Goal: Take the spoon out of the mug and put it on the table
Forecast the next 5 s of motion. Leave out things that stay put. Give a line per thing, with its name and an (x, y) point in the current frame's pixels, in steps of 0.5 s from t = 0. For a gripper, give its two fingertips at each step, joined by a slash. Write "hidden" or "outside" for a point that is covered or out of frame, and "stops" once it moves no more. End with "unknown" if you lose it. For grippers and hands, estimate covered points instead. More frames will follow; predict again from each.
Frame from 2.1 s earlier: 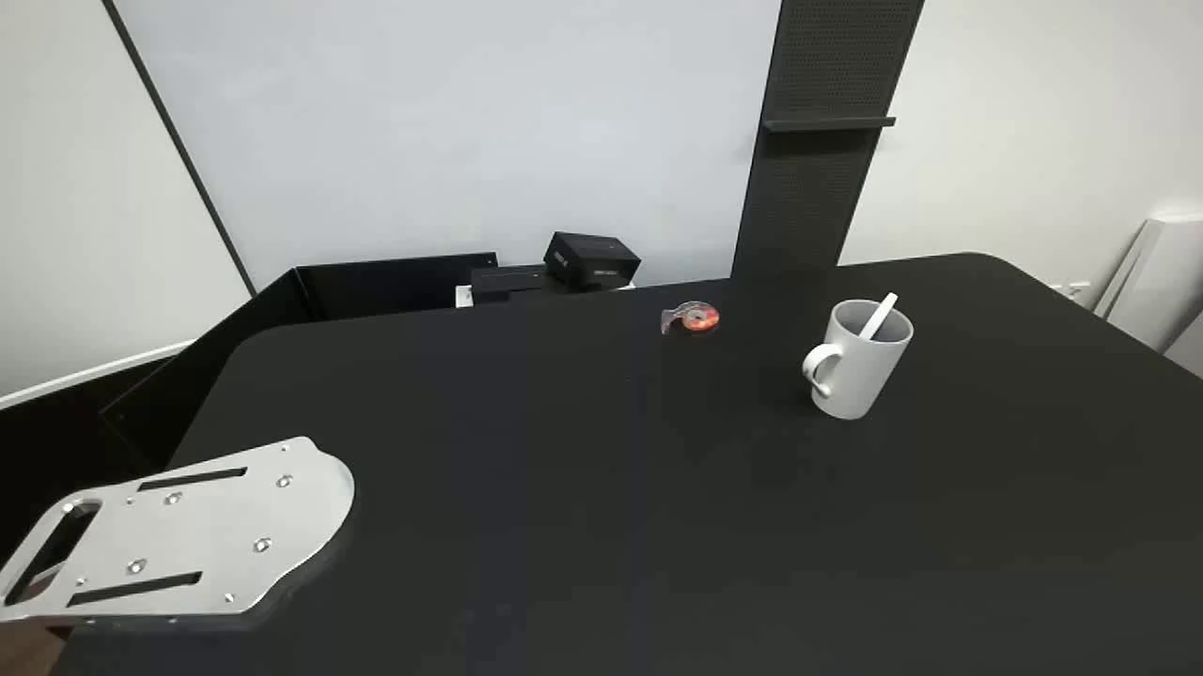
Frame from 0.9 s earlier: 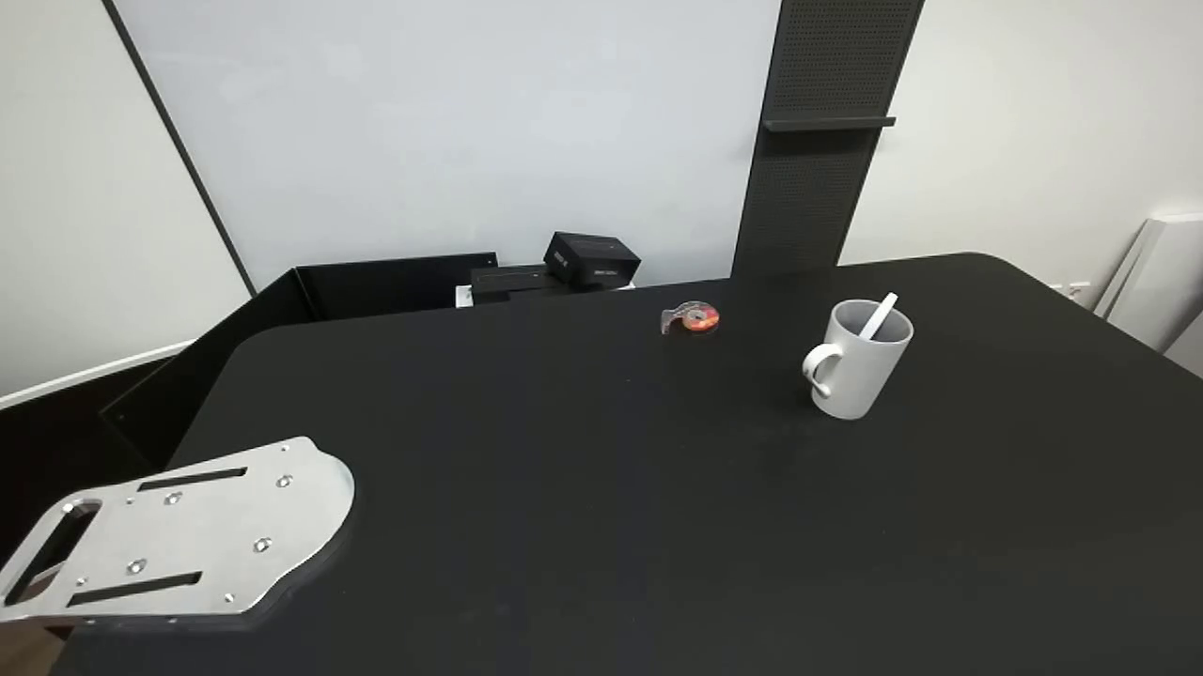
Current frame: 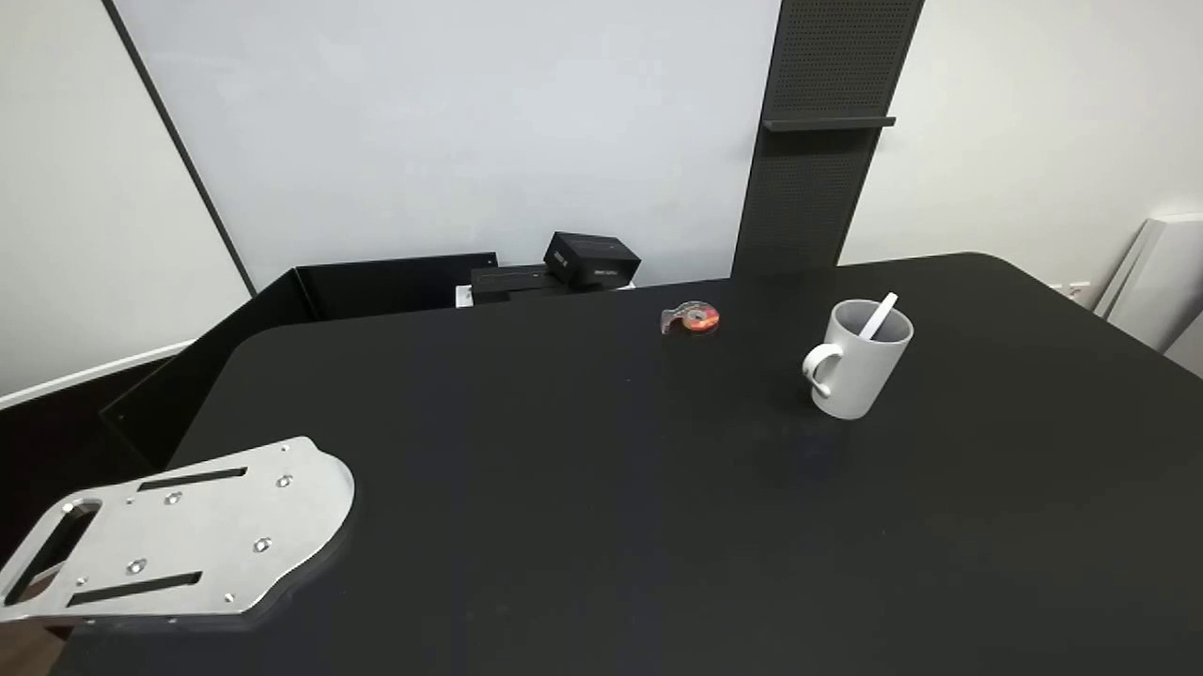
gripper: outside outside (1192, 184)/(1131, 184) (1067, 213)/(1020, 214) (1007, 214)/(972, 214) (986, 223)/(957, 223) (986, 223)/(957, 222) (972, 228)/(948, 230) (938, 239)/(923, 245) (926, 257)/(914, 263) (919, 268)/(907, 273)

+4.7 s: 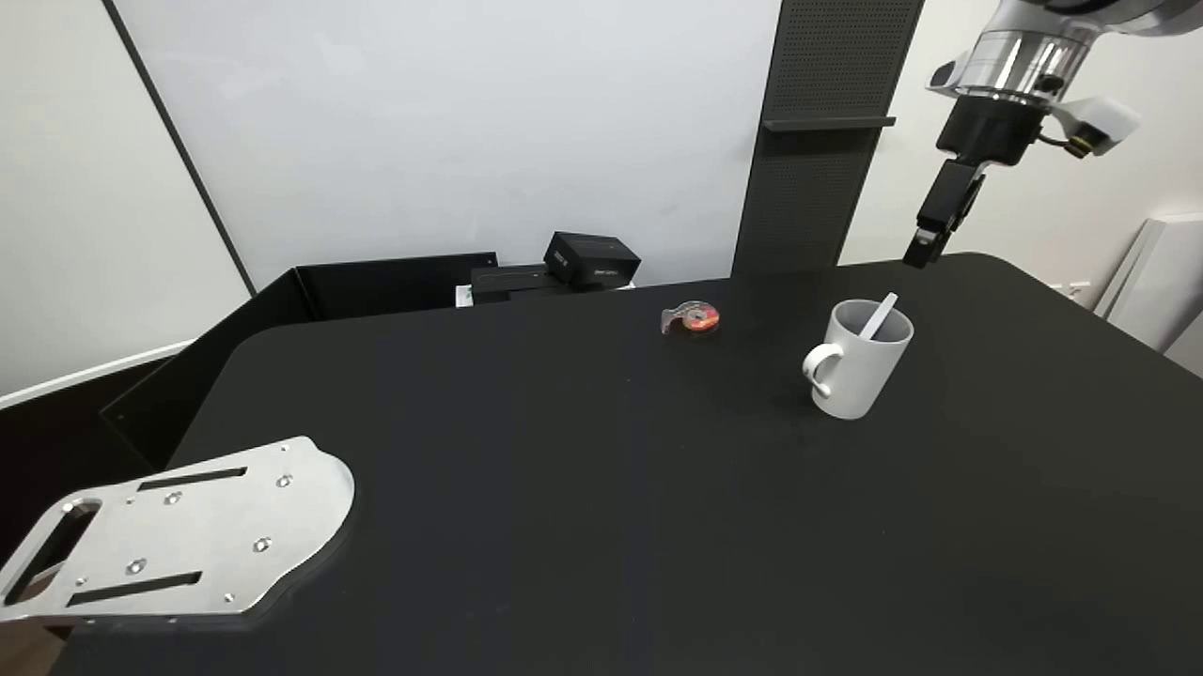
white plastic spoon: (861, 344) (861, 344) (861, 344) (861, 344) (861, 343) (860, 342) (858, 333) (857, 302) (875, 254) (927, 230) (989, 237)
gripper: (924, 261)/(912, 267) (916, 272)/(903, 277) (910, 280)/(897, 286) (908, 287)/(895, 293) (900, 299)/(891, 303) (893, 302)/(892, 302) (892, 290)/(891, 291) (887, 259)/(886, 259) (905, 194)/(904, 194) (952, 154)/(951, 154) (1030, 165)/(1029, 164)

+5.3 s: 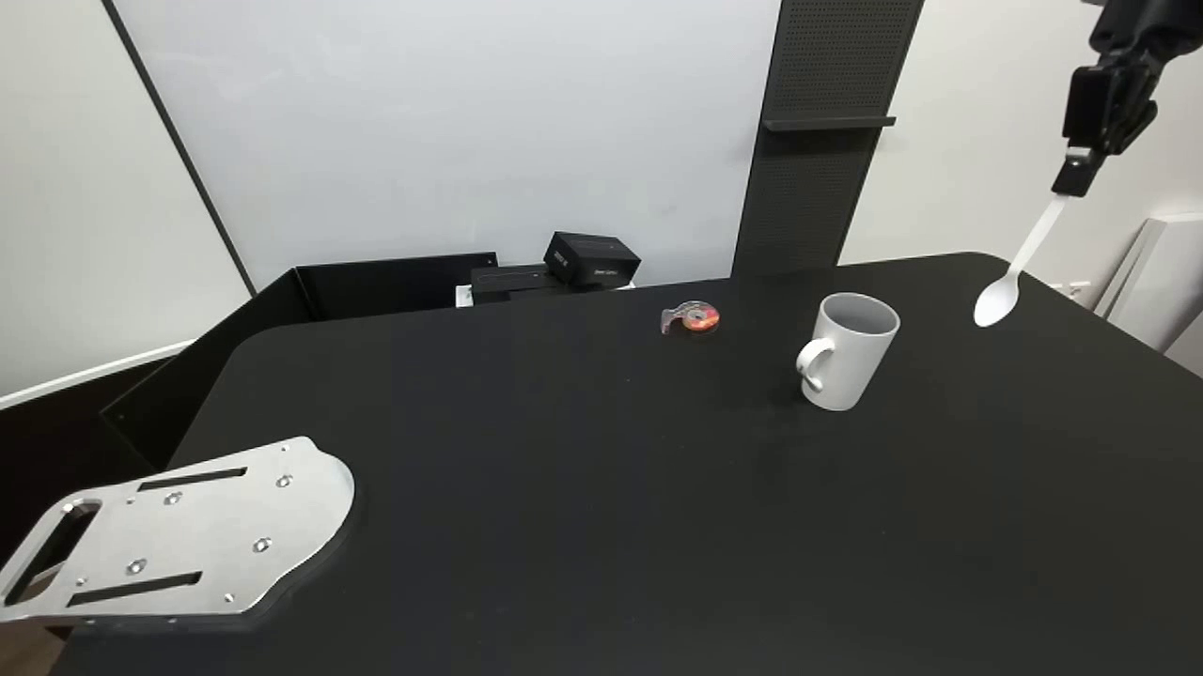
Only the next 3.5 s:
white plastic spoon: (1017, 263) (1020, 327) (1017, 361) (1017, 389) (1019, 418) (1007, 427) (1007, 442) (1009, 443)
gripper: (1065, 196)/(1064, 195) (1080, 270)/(1079, 269) (1077, 311)/(1077, 311) (1082, 345)/(1082, 344) (1083, 379)/(1083, 378) (1076, 383)/(1074, 377) (1060, 350)/(1034, 335) (1052, 311)/(995, 288)

